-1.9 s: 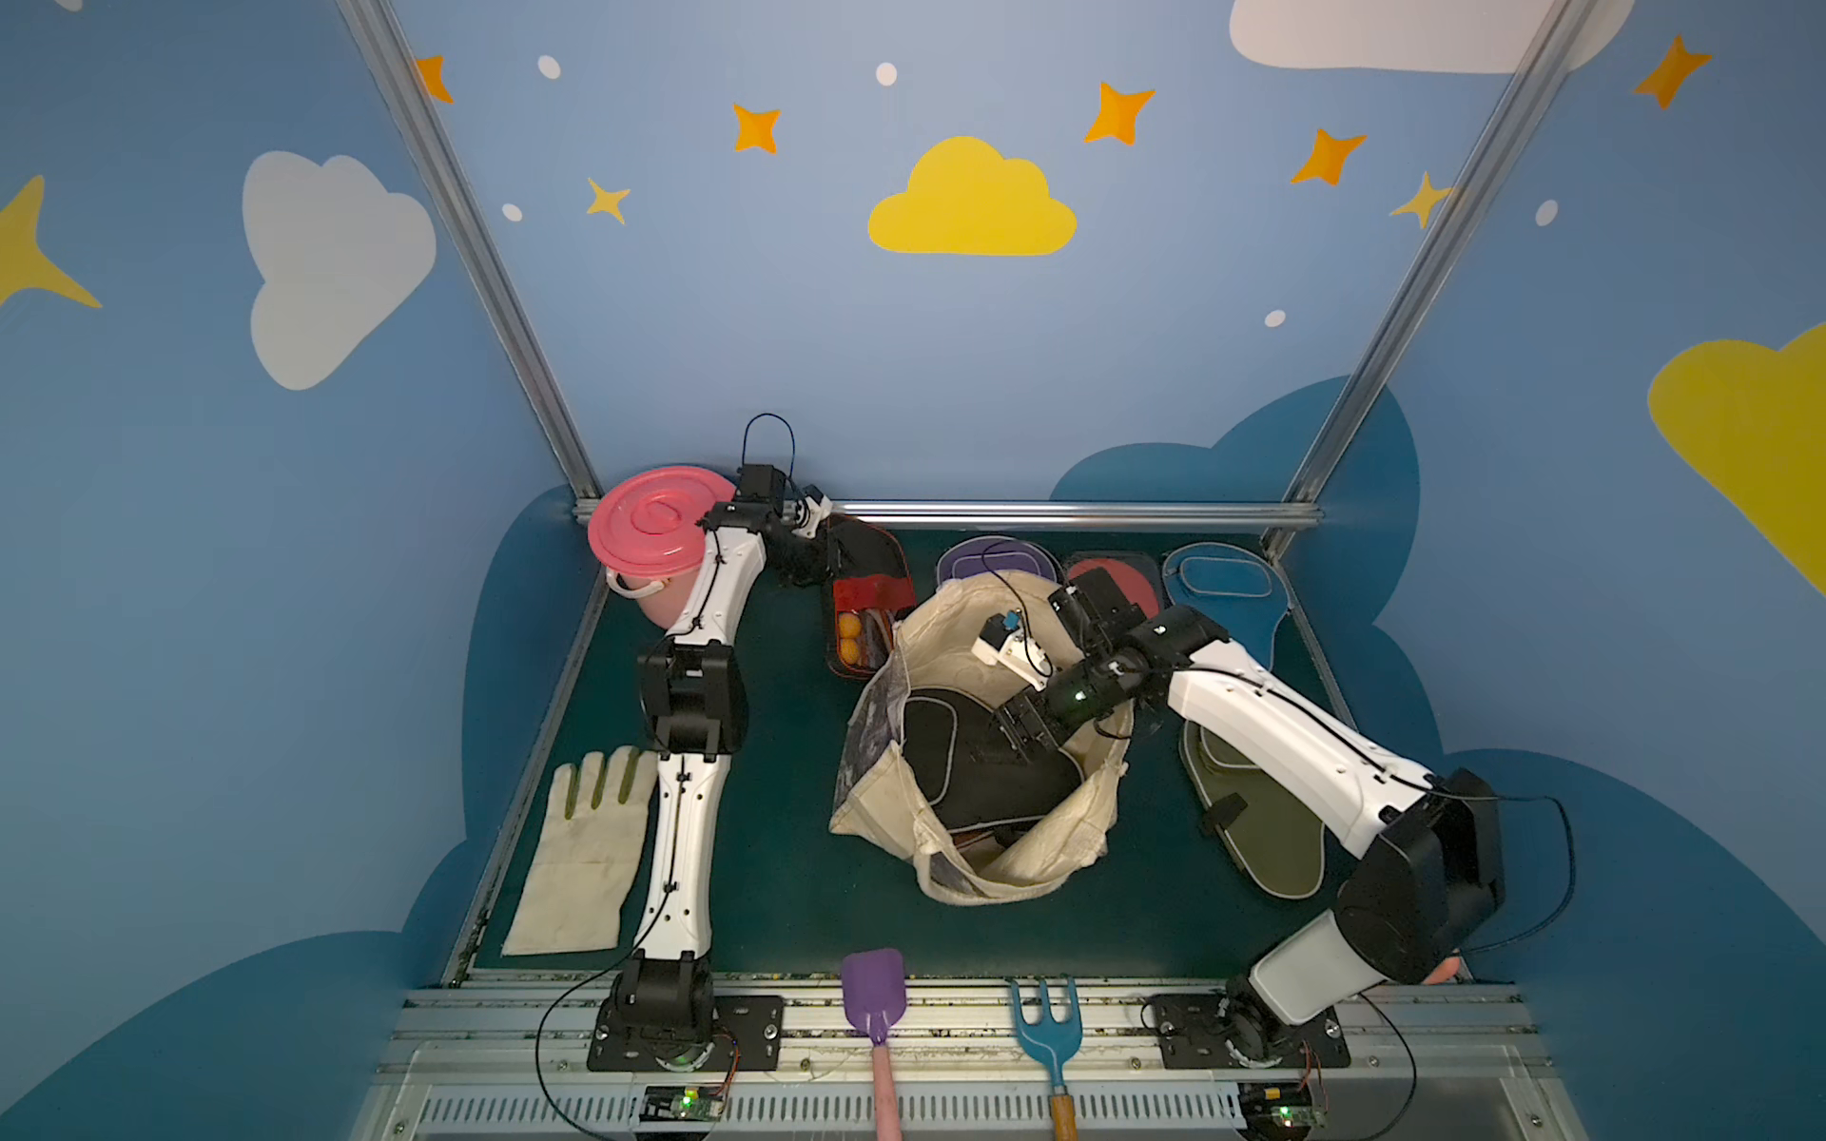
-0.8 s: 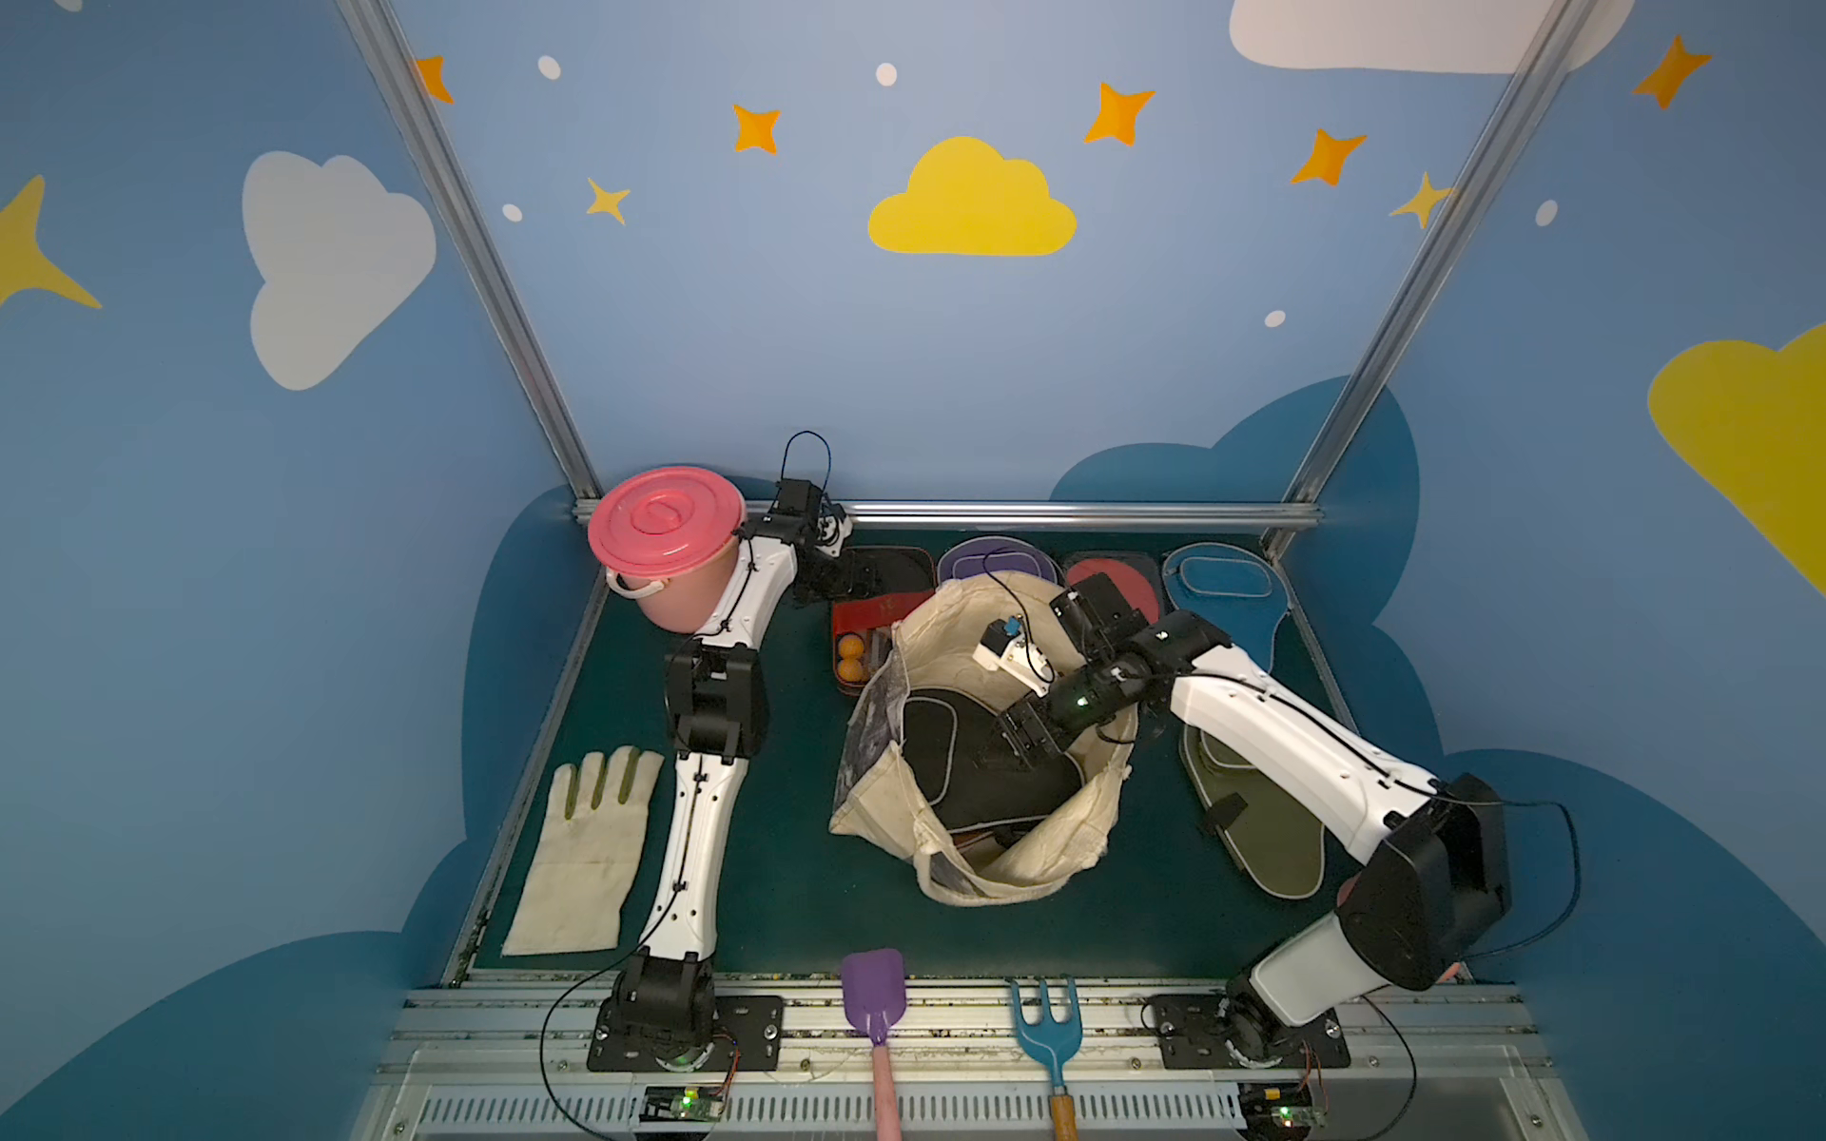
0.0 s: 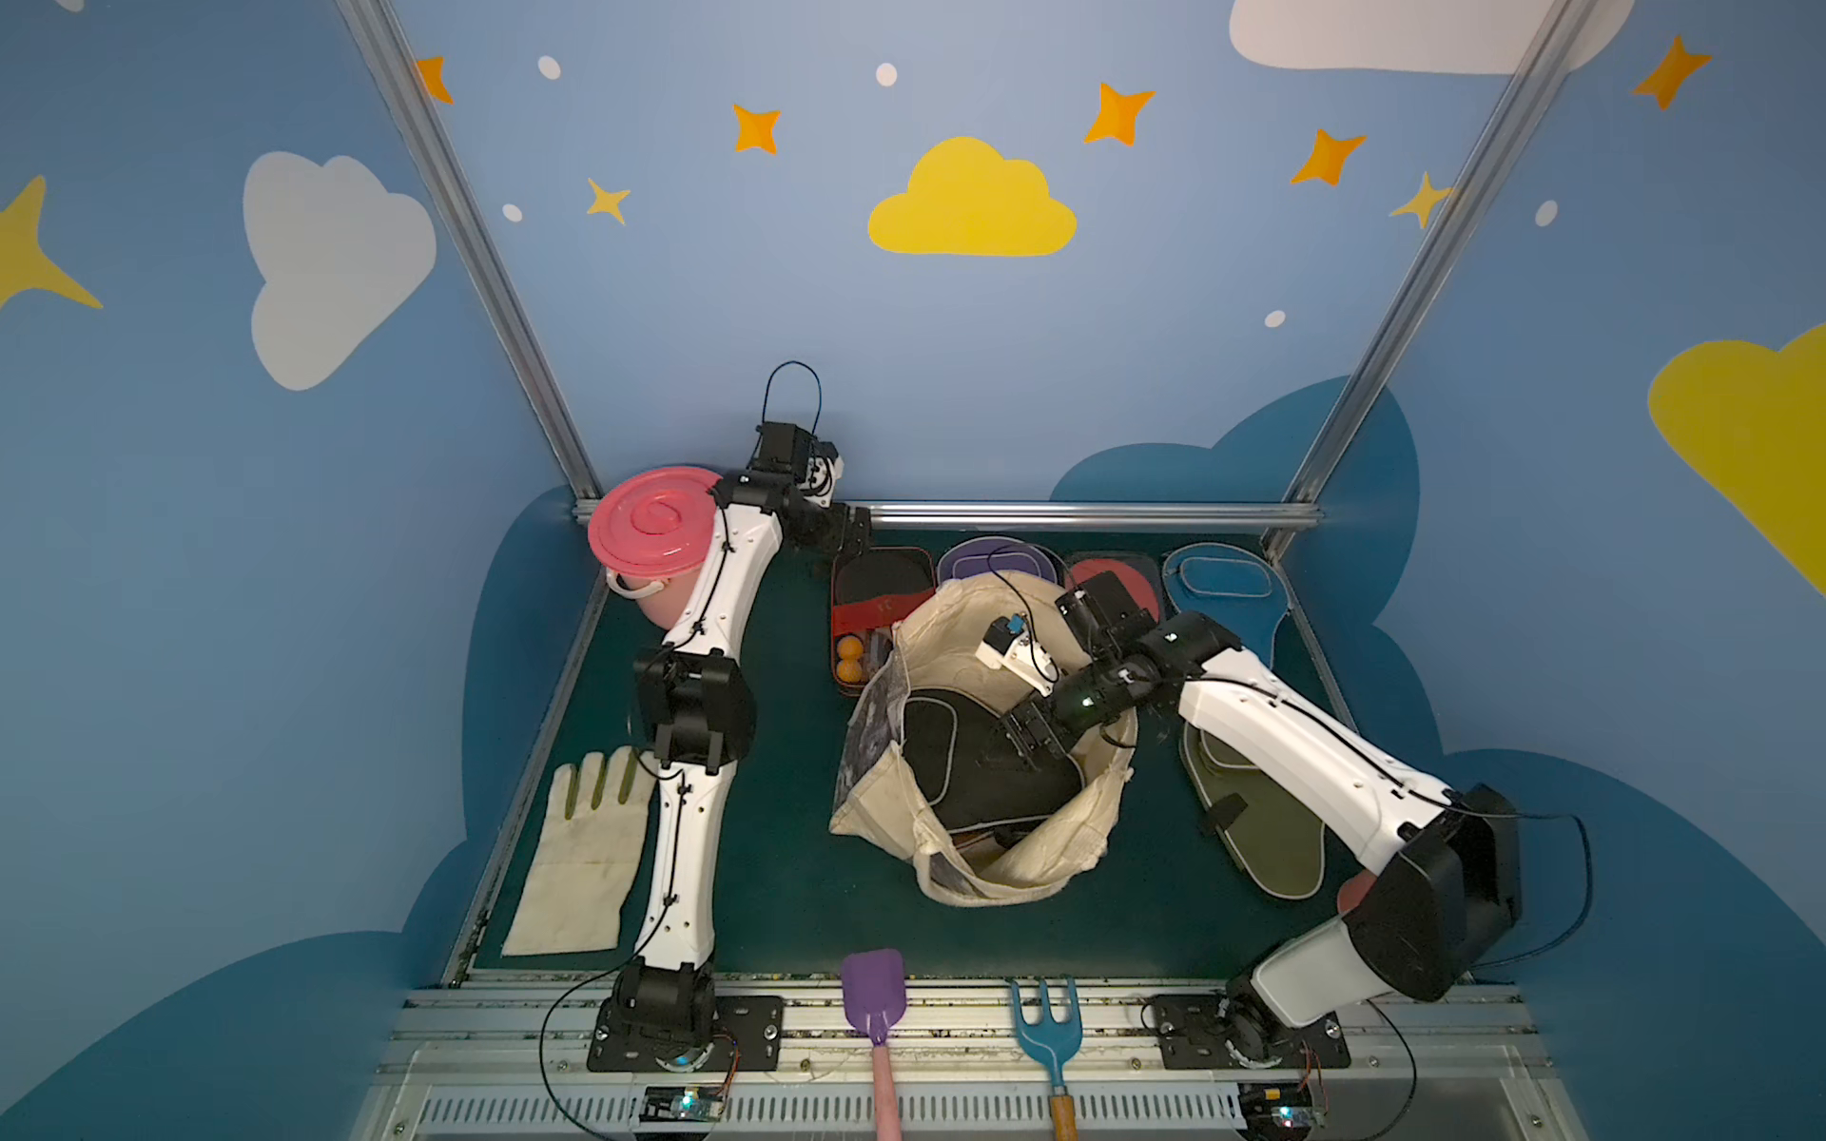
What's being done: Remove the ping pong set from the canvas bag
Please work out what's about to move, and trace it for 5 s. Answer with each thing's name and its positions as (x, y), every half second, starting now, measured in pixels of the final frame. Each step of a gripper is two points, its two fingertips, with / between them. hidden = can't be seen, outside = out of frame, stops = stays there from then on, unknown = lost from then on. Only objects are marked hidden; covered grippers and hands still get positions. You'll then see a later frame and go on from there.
beige canvas bag: (984, 742) (987, 745) (990, 747) (990, 750) (1007, 799) (999, 790) (984, 778) (980, 773) (995, 780) (1023, 779) (1026, 763)
black paddle case with white piping: (984, 762) (984, 762) (984, 762) (984, 762) (967, 787) (973, 787) (980, 787) (981, 793) (986, 800) (1003, 798) (1016, 790)
robot's left gripper: (817, 531)/(871, 540) (864, 528)/(922, 553) (893, 631)/(948, 649) (930, 640)/(931, 640) (913, 687)/(913, 687) (919, 695)/(920, 696) (935, 696)/(935, 697) (934, 692)/(934, 692) (915, 687)/(915, 688) (922, 666)/(923, 666) (918, 667)/(919, 668)
robot's right gripper: (977, 763)/(1006, 733) (988, 762)/(1018, 725) (996, 768)/(1024, 724) (990, 786)/(1019, 740) (989, 816)/(1018, 765) (981, 793)/(1014, 747) (972, 776)/(1000, 736) (962, 771)/(971, 756) (990, 777)/(990, 777) (1037, 773)/(1037, 773) (1022, 767)/(1023, 767)

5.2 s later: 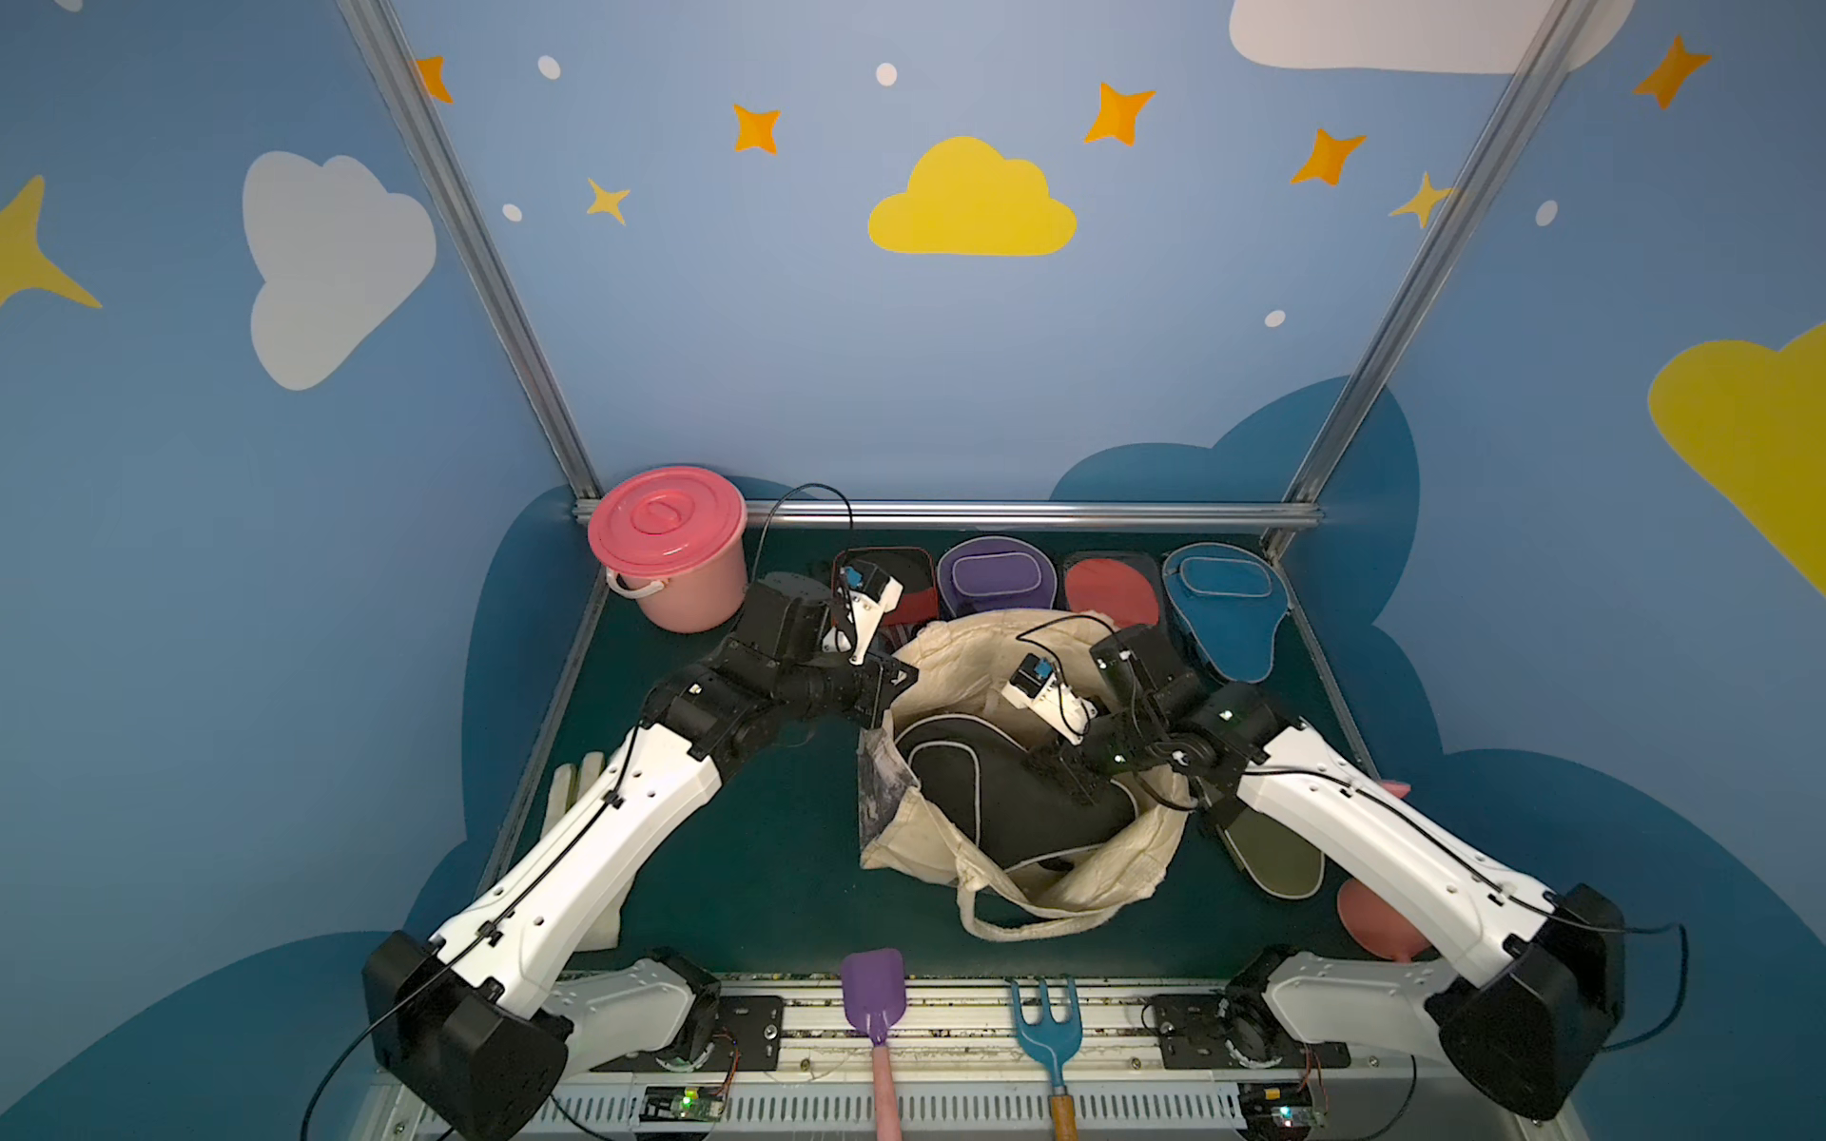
black paddle case with white piping: (1013, 790) (1027, 728) (1037, 674) (1030, 650) (1017, 648) (1017, 664) (1024, 675) (1033, 646) (1020, 582) (989, 564) (949, 556)
robot's left gripper: (916, 672)/(916, 672) (908, 664)/(917, 670) (866, 593)/(924, 634) (916, 610)/(949, 660) (946, 632)/(948, 638) (944, 648)/(947, 658) (954, 653)/(955, 662) (900, 600)/(937, 657) (852, 601)/(902, 639) (923, 578)/(962, 611) (941, 573)/(945, 578)
robot's right gripper: (1025, 763)/(1025, 763) (1083, 695)/(1084, 695) (1095, 656)/(1095, 656) (1102, 637)/(1102, 637) (1092, 623)/(1092, 623) (1102, 647)/(1111, 596) (1063, 667)/(1059, 647) (1071, 642)/(1072, 638) (1076, 559)/(1077, 556) (1039, 554)/(1040, 552) (1026, 554)/(1027, 552)

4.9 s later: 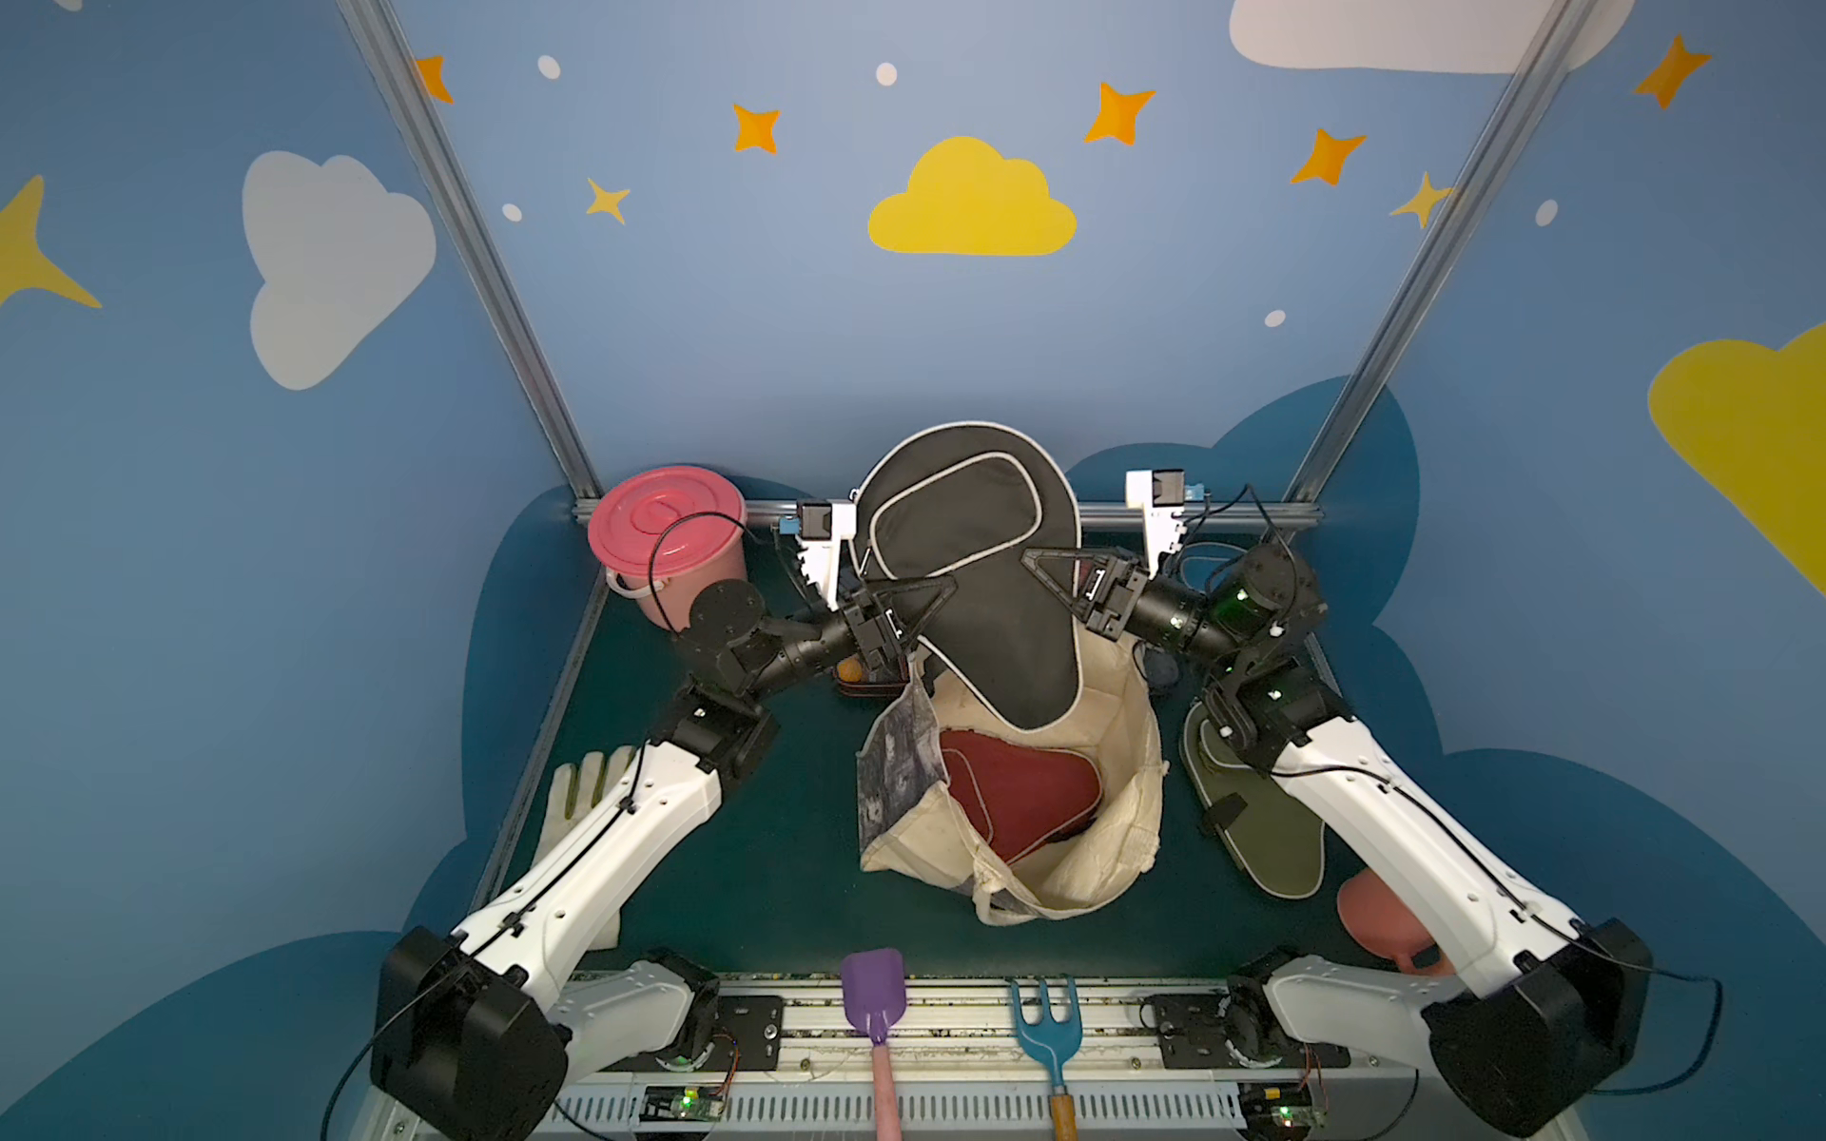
black paddle case with white piping: (973, 559) (852, 543) (763, 585) (746, 677) (758, 697) stops
robot's left gripper: (935, 570)/(952, 586) (889, 546)/(901, 554) (718, 604)/(734, 604) (718, 677)/(732, 673) (729, 685)/(741, 681) (735, 682)/(746, 677) (738, 687)/(749, 681) (738, 684)/(757, 673) (728, 692)/(760, 676) (695, 694)/(747, 673) (682, 636)/(752, 621)
robot's right gripper: (1024, 556)/(1025, 555) (1020, 596)/(1038, 563) (1026, 705)/(1040, 662) (1021, 725)/(1034, 685) (1018, 730)/(1031, 691) (1017, 732)/(1028, 694) (1017, 736)/(1028, 698) (1017, 738)/(1028, 699) stops

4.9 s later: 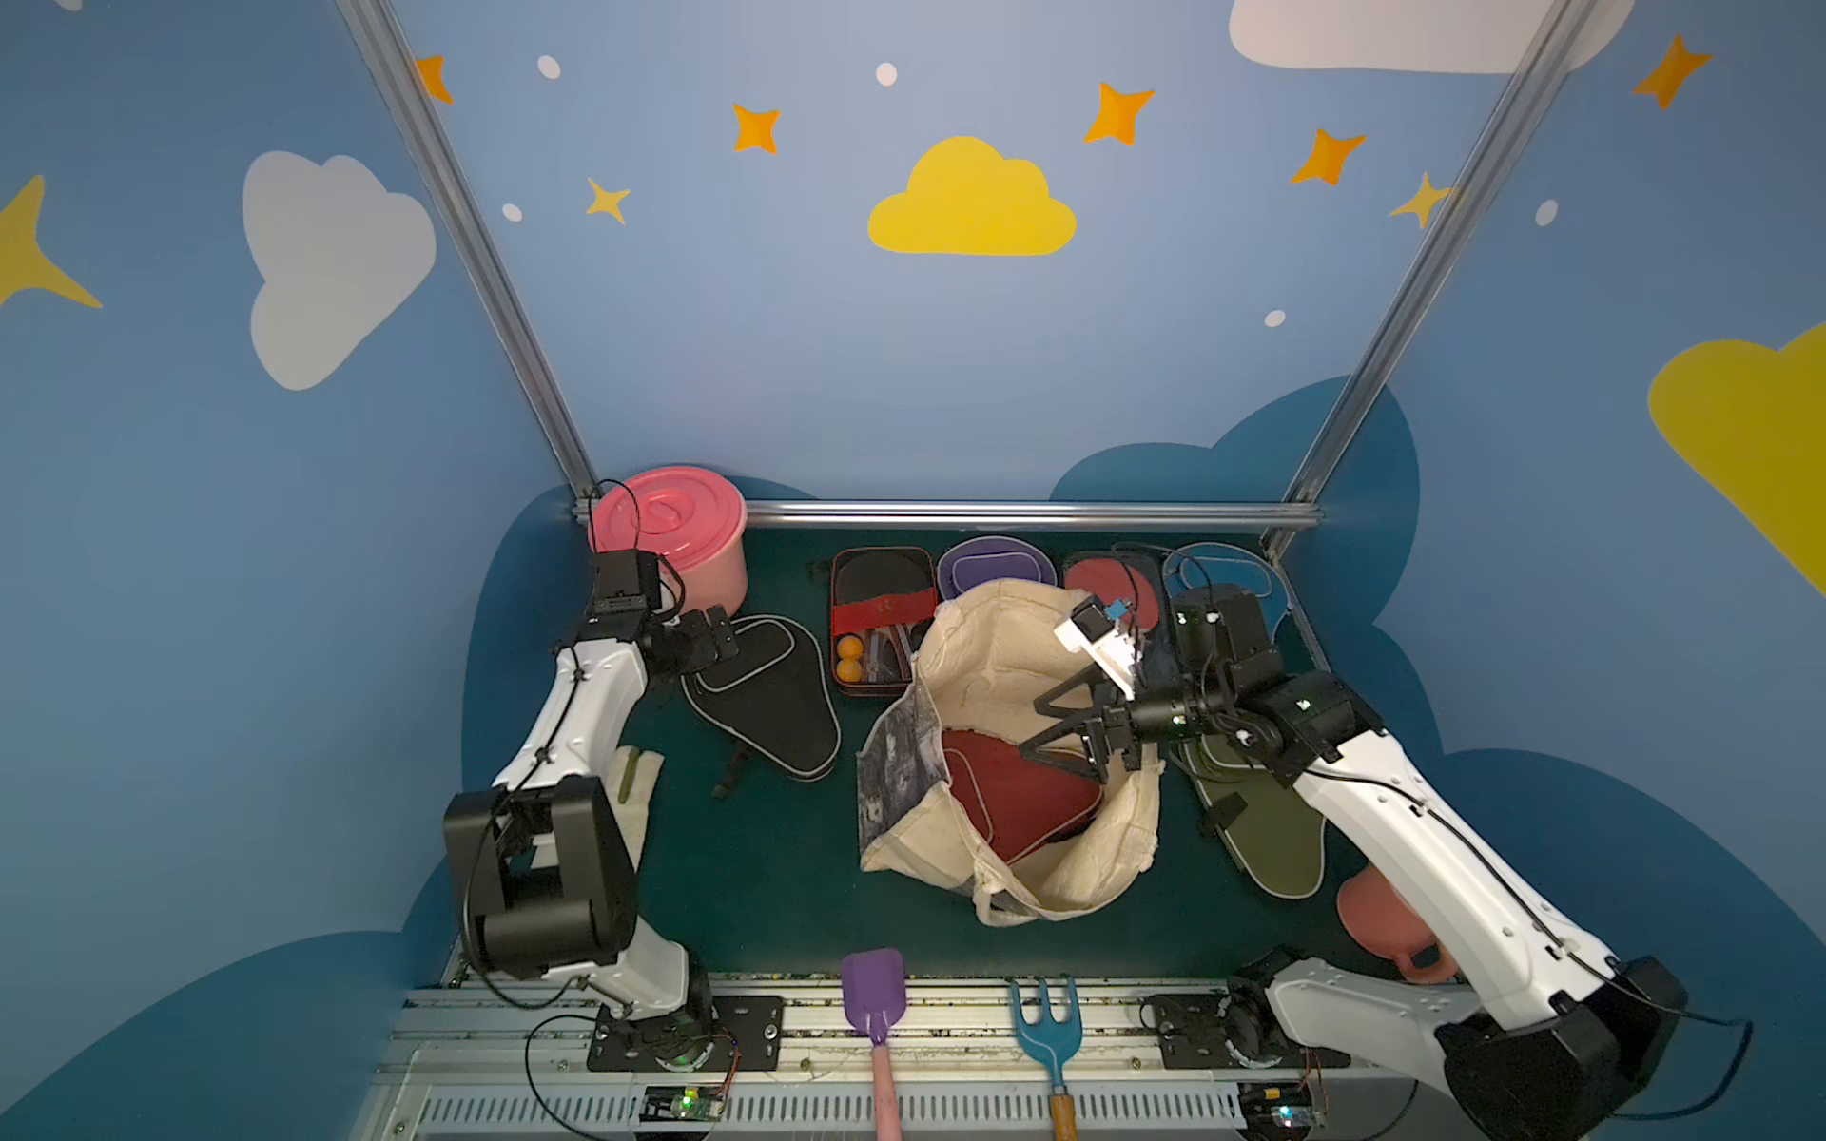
beige canvas bag: (1013, 753) (1013, 753) (1013, 754) (1016, 761) (1030, 794) (1012, 781) (1006, 760) (1003, 751) (1020, 754) (1048, 745) (1056, 751)
red paddle case with white piping: (1010, 790) (1010, 790) (1010, 790) (1008, 790) (996, 790) (999, 786) (1001, 778) (1000, 779) (1013, 793) (1051, 773) (1061, 777)
robot's left gripper: (672, 661)/(736, 638) (822, 617)/(894, 636) (913, 656)/(956, 669) (948, 672)/(949, 672) (950, 693)/(951, 693) (961, 692)/(961, 692) (966, 685)/(967, 685) stops
robot's right gripper: (1022, 751)/(1034, 711) (1019, 749)/(1041, 708) (1014, 755)/(1041, 713) (990, 788)/(1015, 738) (997, 811)/(1031, 762) (995, 782)/(1037, 740) (991, 763)/(1029, 731) (1000, 764)/(1013, 752) (1048, 778)/(1048, 777) (1073, 736)/(1073, 736) (1077, 730)/(1080, 728)

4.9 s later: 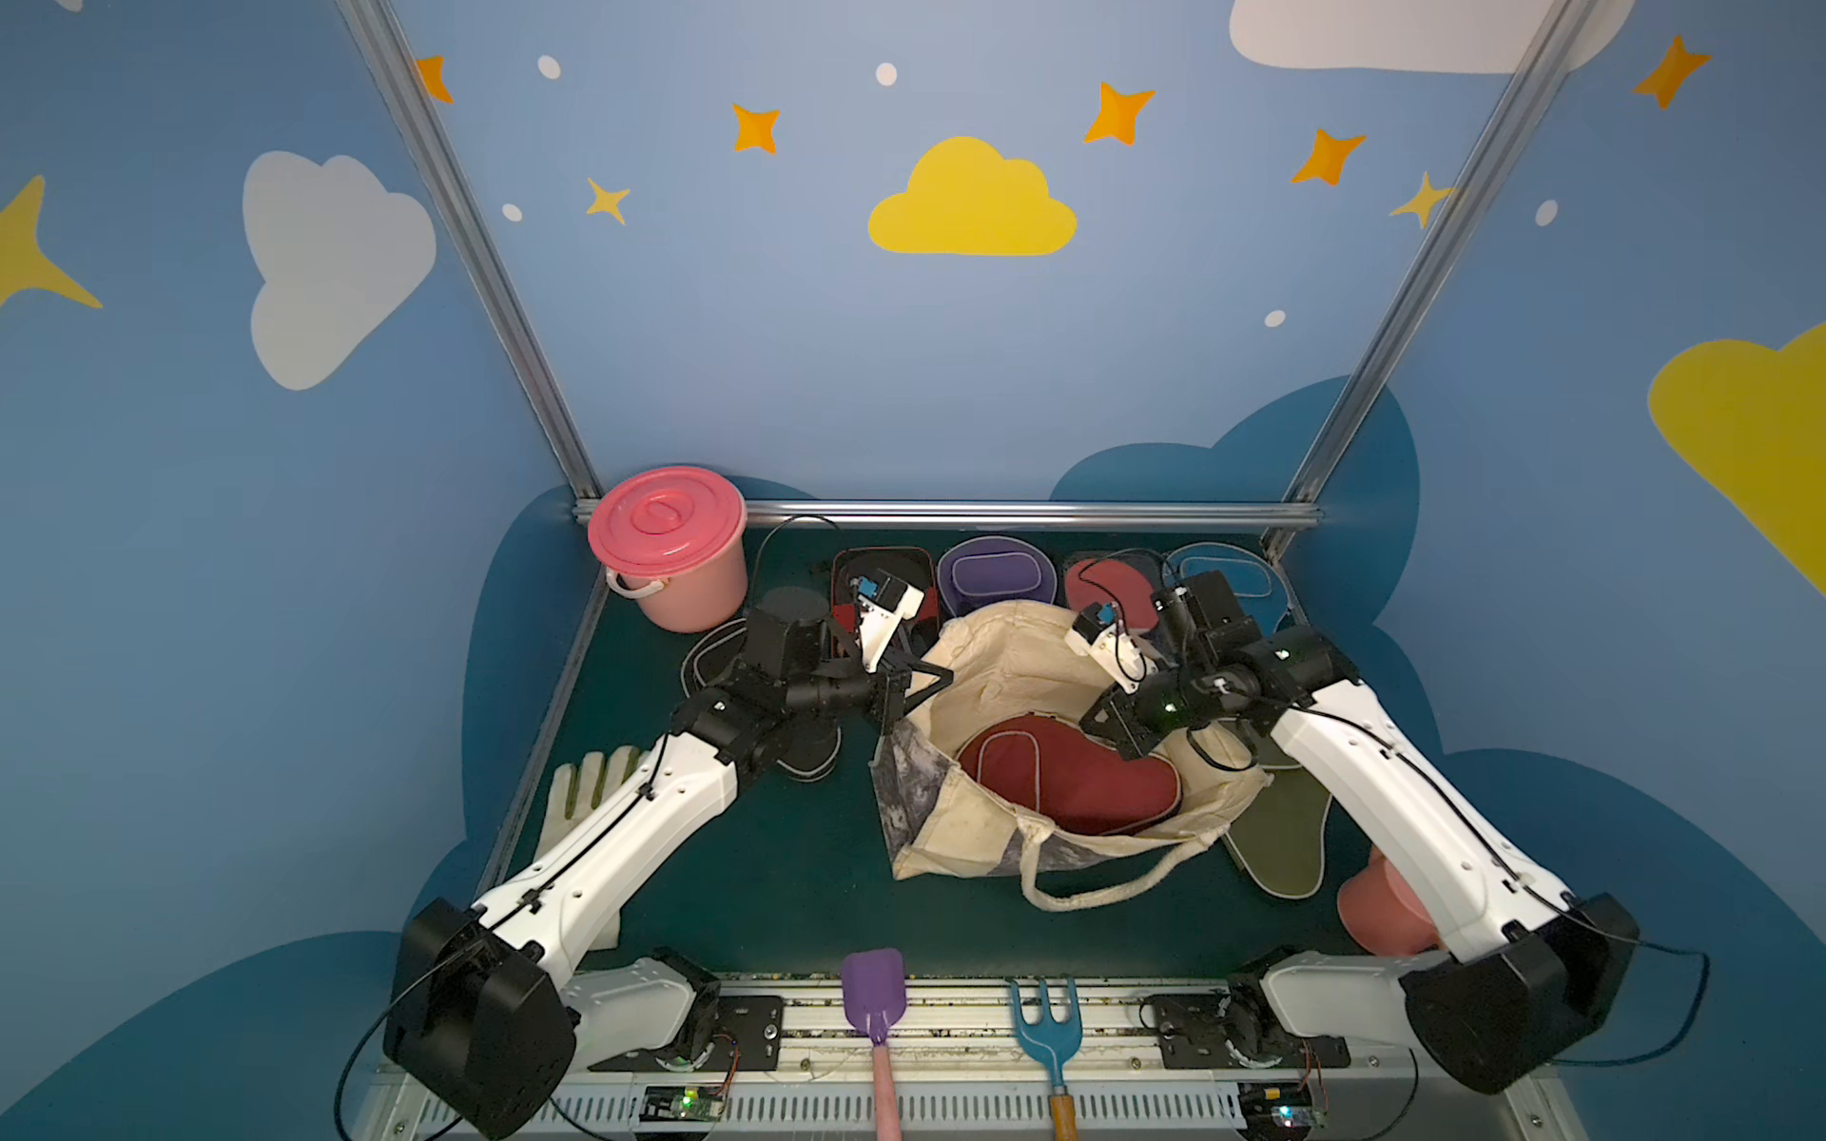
red paddle case with white piping: (1061, 776) (1056, 782) (1044, 796) (1030, 799) (1030, 799) (1030, 795) (1027, 791) (1025, 789) (1033, 795) (1043, 791) (1062, 753)
robot's left gripper: (952, 676)/(952, 676) (969, 690)/(970, 691) (971, 692)/(972, 693) (963, 683)/(964, 684) (960, 681)/(960, 682) (971, 686)/(972, 686) (974, 677)/(974, 677) (992, 682)/(992, 683) (995, 688)/(995, 689) (981, 664)/(981, 664) (969, 646)/(971, 647)
robot's right gripper: (1081, 726)/(1081, 726) (1093, 759)/(1148, 742) (1073, 794)/(1126, 790) (1085, 793)/(1085, 793) (1084, 742)/(1084, 742) (1060, 782)/(1084, 772) (1049, 778)/(1096, 763) (1024, 778)/(1069, 763) (1000, 793)/(1018, 789) (1038, 787)/(1043, 785) (1075, 747)/(1082, 743)

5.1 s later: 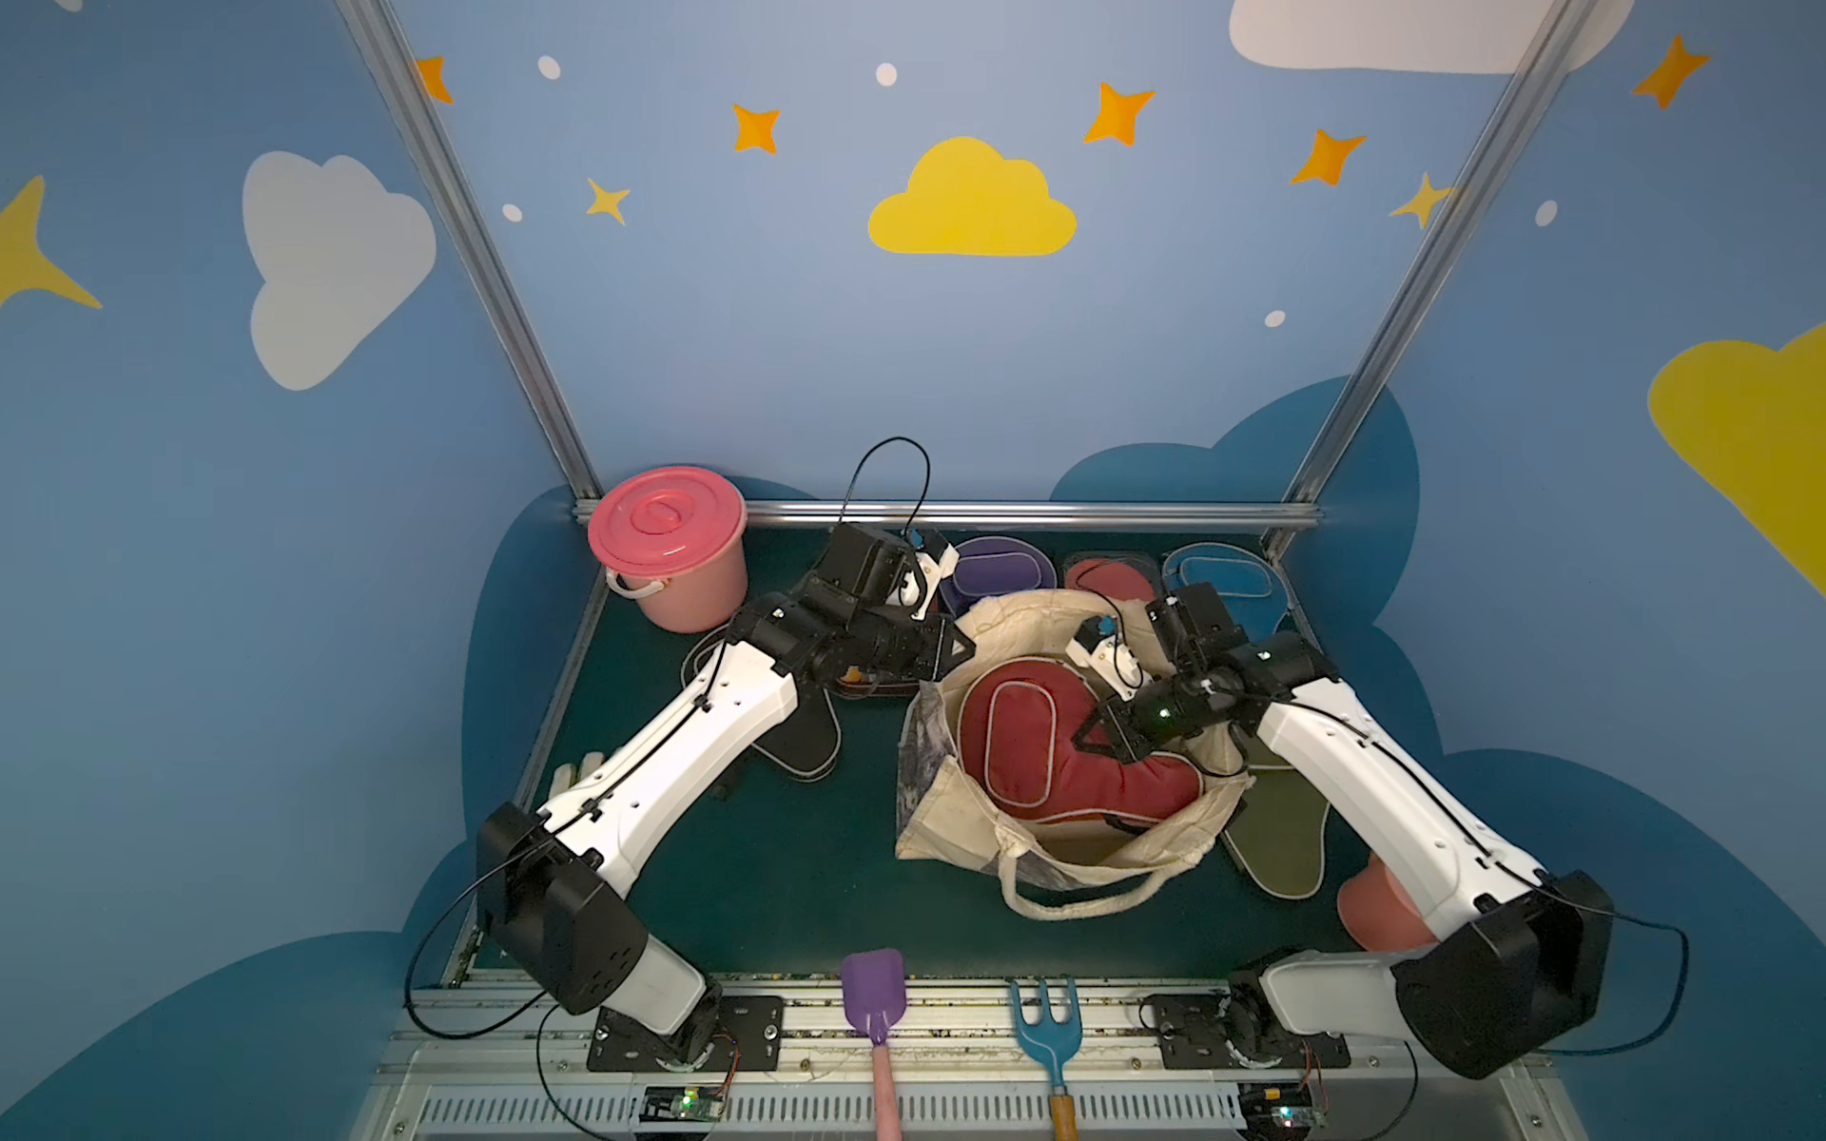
red paddle case with white piping: (1064, 747) (1081, 679) (1072, 613) (1040, 598) (1015, 596) (1021, 619) (1031, 631) (1038, 596) (996, 576) (984, 595) (973, 613)
robot's left gripper: (963, 645)/(974, 648) (909, 588)/(972, 613) (915, 554)/(963, 595) (964, 605)/(967, 609) (943, 606)/(948, 613) (949, 625)/(951, 633) (951, 622)/(953, 629) (846, 560)/(890, 585) (884, 605)/(923, 633) (844, 583)/(885, 626) (851, 563)/(879, 598)
robot's right gripper: (1076, 740)/(1083, 736) (1097, 676)/(1105, 672) (1103, 607)/(1108, 603) (1083, 604)/(1085, 601) (1111, 601)/(1123, 581) (1085, 618)/(1088, 600) (1081, 632)/(1081, 631) (1088, 594)/(1088, 594) (1053, 576)/(1053, 575) (1047, 598)/(1047, 598) (1022, 608)/(1021, 608)

